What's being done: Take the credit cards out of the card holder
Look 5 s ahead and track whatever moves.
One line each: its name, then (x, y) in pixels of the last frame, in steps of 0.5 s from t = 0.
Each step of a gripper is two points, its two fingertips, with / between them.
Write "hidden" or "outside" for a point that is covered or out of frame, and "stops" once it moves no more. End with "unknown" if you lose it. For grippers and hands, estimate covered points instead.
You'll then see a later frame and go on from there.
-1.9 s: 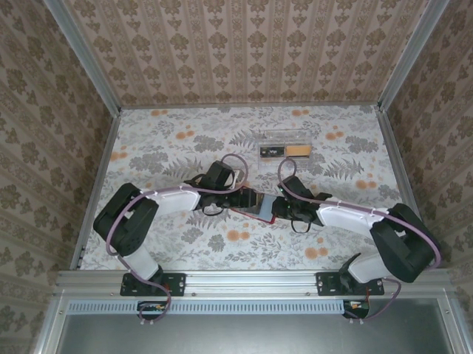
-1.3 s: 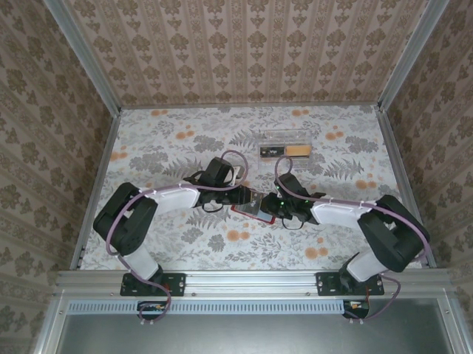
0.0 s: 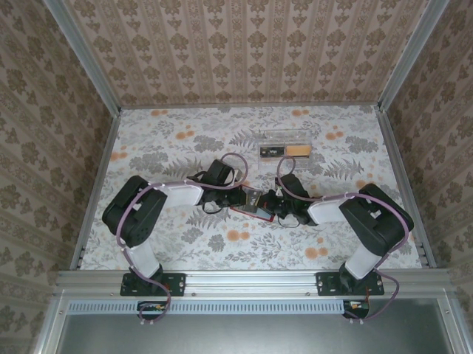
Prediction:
black VIP card: (252, 201) (268, 198) (285, 195) (280, 172) (275, 165) (276, 163) (278, 161) (276, 159) (274, 155) (272, 152) (272, 151)
robot's left gripper: (243, 202)/(245, 201) (243, 201)/(244, 201) (239, 198)/(248, 197) (216, 182)/(237, 184) (194, 191)/(215, 192) (190, 193)/(212, 194) stops
robot's right gripper: (258, 204)/(258, 204) (270, 206)/(270, 207) (288, 198)/(288, 198) (275, 165)/(276, 165) (272, 157)/(272, 156) (276, 149)/(275, 149) (276, 153)/(276, 152) (273, 151)/(273, 146) (271, 148)/(271, 141) (269, 150)/(271, 138) (270, 157)/(271, 145)

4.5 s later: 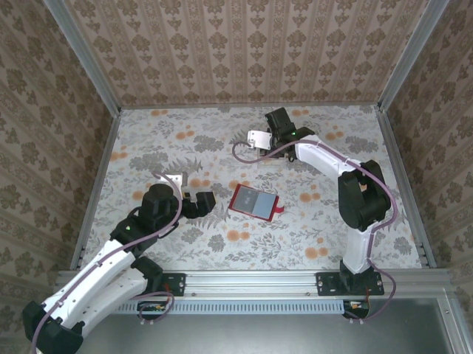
robot's left gripper: (189, 194)/(212, 194) (189, 194)/(212, 194) (189, 194)/(211, 194) (190, 195)/(212, 194) (209, 198)/(228, 197) (234, 188)/(248, 187) (237, 196)/(249, 194) (240, 199)/(252, 198) (244, 200)/(257, 198) (244, 201)/(257, 199) (246, 202)/(259, 201)
robot's right gripper: (269, 149)/(271, 137) (270, 157)/(271, 144) (271, 148)/(273, 137) (272, 147)/(276, 137) (267, 161)/(274, 157) (270, 200)/(272, 199) (270, 207)/(272, 207) (269, 206)/(271, 206) (267, 205)/(269, 204) (275, 209)/(278, 209) (278, 211)/(278, 211)

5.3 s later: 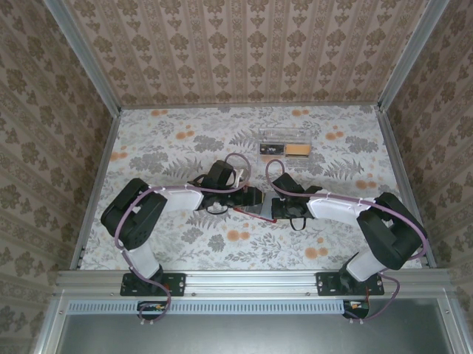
robot's left gripper: (248, 202)/(262, 200) (244, 199)/(258, 197) (244, 197)/(254, 196) (243, 201)/(251, 199) (245, 202)/(246, 202) stops
robot's right gripper: (278, 211)/(278, 211) (279, 203)/(285, 203) (256, 201)/(260, 202) (255, 205)/(257, 206) (260, 202)/(262, 204) (259, 204)/(261, 206) (258, 205)/(259, 205) (265, 204)/(266, 204) (276, 203)/(277, 205) (262, 206)/(265, 208) (256, 206)/(259, 207)

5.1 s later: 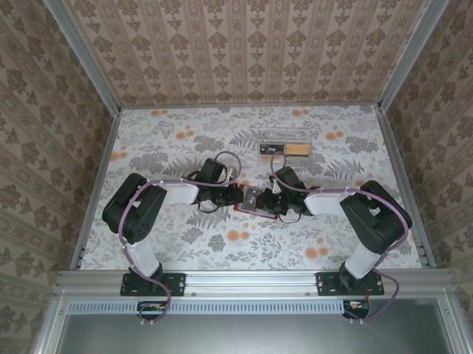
black VIP card: (251, 199) (252, 200) (252, 200) (252, 199) (251, 199) (253, 199) (262, 200) (277, 190) (278, 172) (273, 162) (270, 159)
robot's left gripper: (242, 201)/(244, 200) (242, 201)/(244, 200) (242, 201)/(244, 200) (242, 201)/(244, 200) (242, 201)/(244, 200) (243, 201)/(244, 200) (243, 201)/(244, 200) (241, 200)/(245, 199) (226, 181)/(243, 180) (198, 185)/(218, 186) (191, 191)/(212, 192)
robot's right gripper: (255, 205)/(258, 207) (262, 204)/(266, 205) (255, 200)/(260, 202) (254, 199)/(258, 202) (255, 202)/(259, 204) (257, 202)/(257, 202) (267, 202)/(267, 203) (283, 196)/(283, 197) (278, 163)/(279, 163) (272, 152)/(272, 151) (272, 147)/(272, 147)

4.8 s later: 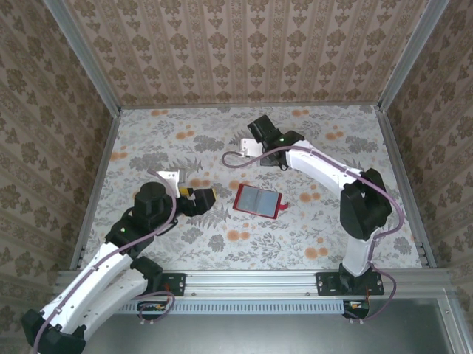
black VIP card: (269, 160) (272, 158) (272, 157) (271, 156) (271, 152) stops
robot's left gripper: (193, 190)/(213, 190) (191, 192)/(212, 193) (190, 192)/(211, 192) (190, 192)/(211, 192) (189, 192)/(210, 192) (189, 192)/(210, 192) (194, 193)/(215, 192) (215, 198)/(229, 195) (232, 197)/(244, 195) (236, 199)/(248, 197) (238, 201)/(250, 199)
robot's right gripper: (270, 149)/(270, 148) (274, 149)/(274, 148) (273, 150)/(273, 149) (274, 150)/(274, 147) (273, 147)/(274, 141) (275, 143)/(277, 137) (280, 140)/(283, 137) (277, 200)/(278, 200) (274, 208)/(275, 208) (275, 208)/(276, 208) (278, 210)/(279, 210)

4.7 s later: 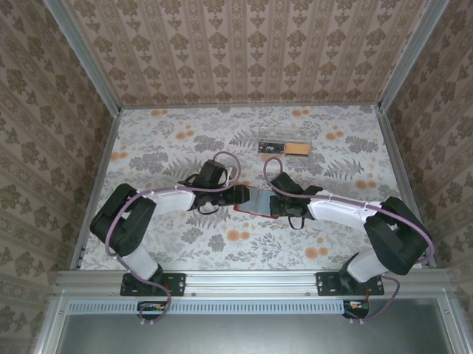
robot's left gripper: (237, 199)/(248, 197) (239, 200)/(251, 199) (247, 203)/(260, 202) (244, 199)/(258, 198) (239, 198)/(254, 198) (240, 197)/(254, 197) (243, 200)/(257, 199) (248, 201)/(263, 200) (248, 198)/(264, 198) (244, 191)/(246, 191) (241, 197)/(241, 197)
robot's right gripper: (277, 206)/(278, 206) (278, 210)/(279, 210) (278, 210)/(279, 210) (278, 210)/(279, 210) (281, 210)/(282, 210) (281, 211)/(282, 211) (281, 211)/(282, 211) (281, 211)/(282, 211) (285, 206)/(288, 206) (267, 203)/(270, 203) (257, 200)/(261, 201)

